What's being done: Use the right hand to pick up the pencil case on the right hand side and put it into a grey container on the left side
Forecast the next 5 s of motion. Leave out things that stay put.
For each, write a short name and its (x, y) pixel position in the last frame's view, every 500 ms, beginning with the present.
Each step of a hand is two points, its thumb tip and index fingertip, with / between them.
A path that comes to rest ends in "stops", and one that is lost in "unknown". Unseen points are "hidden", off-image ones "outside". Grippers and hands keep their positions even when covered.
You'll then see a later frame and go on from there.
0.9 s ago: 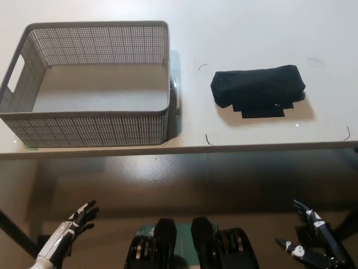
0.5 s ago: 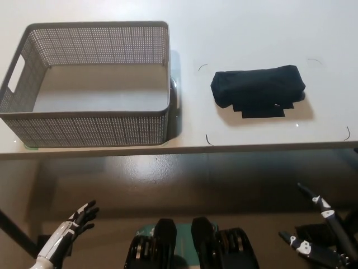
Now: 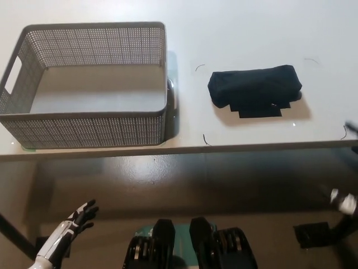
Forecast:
black fabric pencil case: (255, 87) (258, 86) (258, 86) (258, 86) (258, 86) (258, 86) (258, 86) (257, 86) (256, 86) (259, 85) (251, 71)
left hand: (94, 201)/(98, 208) (95, 211)/(98, 219) (94, 219)/(97, 226) (94, 221)/(98, 228) (95, 222)/(99, 229) (96, 222)/(99, 229) (97, 221)/(100, 228) (98, 218)/(101, 225) (100, 215)/(104, 221) (100, 214)/(104, 220) (101, 210)/(104, 216)
right hand: (321, 188)/(346, 124) (295, 106)/(315, 47) (259, 105)/(263, 47) (258, 99)/(258, 43) (252, 102)/(251, 52) (247, 109)/(251, 65) (244, 112)/(250, 71) (234, 113)/(243, 76) (233, 109)/(238, 78) (240, 91)/(243, 74) (224, 68)/(232, 53)

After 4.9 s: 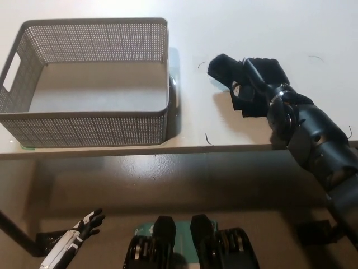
black fabric pencil case: (260, 83) (217, 21) (151, 28) (101, 43) (114, 87) (119, 86) stops
left hand: (101, 210)/(104, 216) (101, 211)/(104, 217) (102, 211)/(105, 217) (103, 211)/(107, 218) (104, 212)/(108, 218) (104, 213)/(107, 219) (105, 214)/(107, 221) (104, 215)/(107, 222) (100, 215)/(103, 222) (96, 211)/(99, 218) (92, 206)/(95, 212)
right hand: (234, 83)/(242, 66) (185, 10)/(193, 0) (123, 19)/(131, 4) (77, 33)/(84, 9) (93, 58)/(95, 10) (105, 56)/(114, 4) (153, 31)/(184, 0) (226, 77)/(258, 35) (264, 164)/(291, 122) (269, 214)/(293, 181) (266, 233)/(289, 203)

